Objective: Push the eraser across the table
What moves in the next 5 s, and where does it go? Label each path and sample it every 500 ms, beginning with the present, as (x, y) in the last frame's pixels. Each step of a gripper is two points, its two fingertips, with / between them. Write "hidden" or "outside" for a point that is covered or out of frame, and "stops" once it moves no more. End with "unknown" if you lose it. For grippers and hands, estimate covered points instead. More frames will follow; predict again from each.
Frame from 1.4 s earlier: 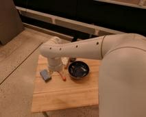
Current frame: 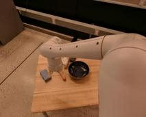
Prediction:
robot's right gripper: (50, 77)/(65, 75) (51, 77)/(65, 75) (50, 71)/(65, 69) (48, 68)/(63, 66) (61, 64)/(76, 63) (70, 60)/(84, 61) (71, 58)/(85, 60) (81, 52)/(95, 54) (81, 51)/(93, 53) (82, 50)/(94, 53) (81, 48)/(92, 51)

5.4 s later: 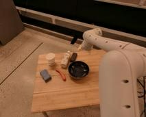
black eraser: (73, 57) (73, 57) (73, 57) (73, 57) (73, 57) (75, 55) (76, 53) stops
robot's right gripper: (78, 51)/(88, 53) (75, 54)/(85, 55) (73, 57)/(83, 57) (73, 59)/(83, 59) (74, 59)/(84, 58) (73, 52)/(83, 51) (74, 46)/(84, 45) (73, 40)/(83, 39) (71, 39)/(82, 38) (71, 39)/(82, 38) (73, 41)/(84, 42)

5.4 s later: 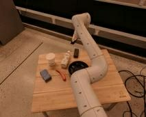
robot's right gripper: (75, 42)/(86, 42) (81, 49)/(91, 50) (80, 57)/(90, 57) (79, 59)/(89, 59) (75, 55)/(85, 56) (73, 52)/(83, 53) (69, 46)/(78, 46) (68, 48)/(77, 46) (76, 53)/(86, 51) (79, 60)/(88, 57) (77, 57)/(85, 54)

